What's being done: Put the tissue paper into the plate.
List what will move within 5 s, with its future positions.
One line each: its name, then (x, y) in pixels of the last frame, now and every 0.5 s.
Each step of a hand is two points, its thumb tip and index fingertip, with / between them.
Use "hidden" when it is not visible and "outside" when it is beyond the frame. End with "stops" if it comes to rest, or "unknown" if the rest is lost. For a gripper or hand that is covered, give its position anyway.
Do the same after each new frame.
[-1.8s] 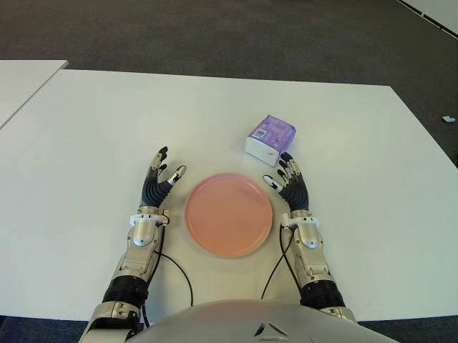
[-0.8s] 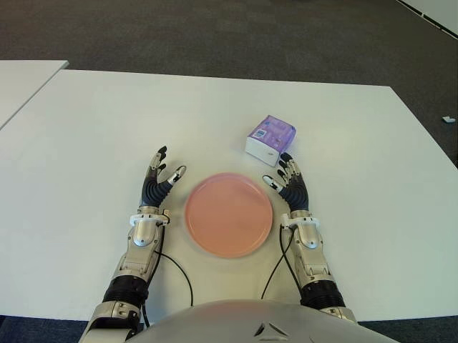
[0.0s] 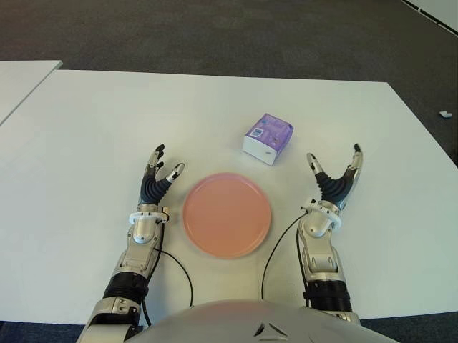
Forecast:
right robot hand: (309, 154)/(356, 144) (313, 104)/(376, 84) (304, 81)/(354, 39) (277, 77)/(303, 36) (245, 114)/(260, 72) (248, 120)/(261, 82) (251, 126)/(262, 91) (253, 129)/(263, 96) (253, 127)/(265, 94) (254, 124)/(267, 92) (246, 135)/(255, 102)

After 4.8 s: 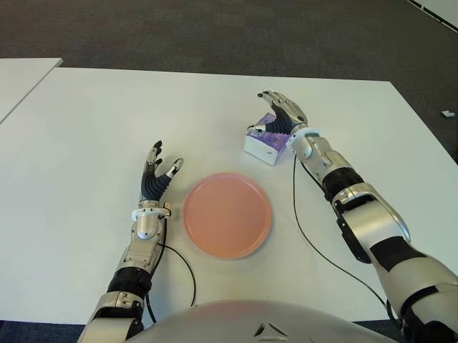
purple tissue pack: (270, 139) (270, 139) (272, 139) (277, 138) (281, 137) (283, 137) stops
right robot hand: (248, 129)/(259, 95) (242, 144)/(249, 112) (240, 153)/(245, 122) (246, 152)/(252, 121) (250, 149)/(258, 120) (253, 147)/(262, 118) (255, 145)/(266, 116) (259, 142)/(270, 113) (268, 124)/(282, 94) (277, 125)/(288, 95) (284, 136)/(292, 106)

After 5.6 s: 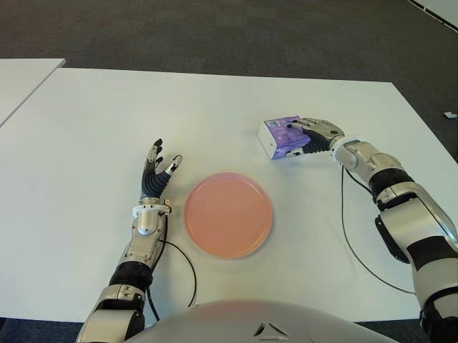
right robot hand: (286, 155)/(288, 126) (289, 158)/(288, 127) (290, 159)/(288, 128) (289, 159)/(287, 128) (288, 148)/(287, 114) (288, 132)/(287, 96) (286, 130)/(286, 93) (280, 138)/(279, 102) (276, 151)/(272, 118) (274, 158)/(269, 126) (275, 160)/(268, 128)

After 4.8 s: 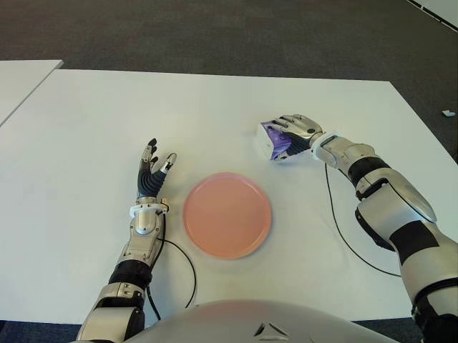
purple tissue pack: (283, 139) (284, 139) (286, 139) (286, 139) (286, 139) (287, 141) (288, 141) (288, 144) (289, 147) stops

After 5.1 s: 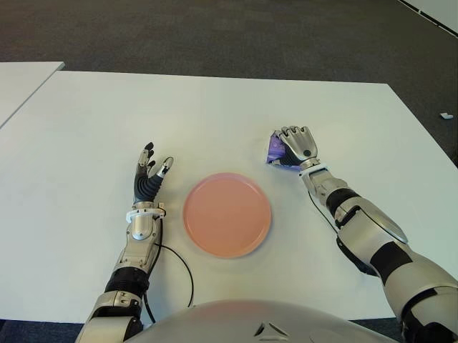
purple tissue pack: (288, 149) (287, 150) (279, 131) (267, 116) (248, 126) (237, 153) (230, 185) (230, 201) (231, 208) (232, 210) (234, 211)
right robot hand: (272, 162)/(276, 132) (269, 161)/(275, 132) (260, 142)/(271, 110) (249, 132)/(264, 94) (238, 149)/(250, 105) (235, 178)/(237, 132) (233, 209)/(225, 165) (233, 223)/(218, 184) (232, 231)/(212, 192) (233, 235)/(208, 188) (234, 238)/(205, 183)

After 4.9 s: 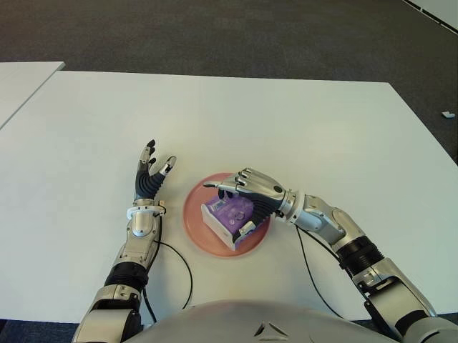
right robot hand: (234, 239)/(205, 185) (236, 218)/(213, 159) (249, 180)/(239, 114) (282, 152)/(290, 91) (310, 153)/(337, 116) (300, 163)/(328, 135) (291, 170)/(319, 150) (281, 176)/(306, 155) (280, 174)/(303, 154) stops

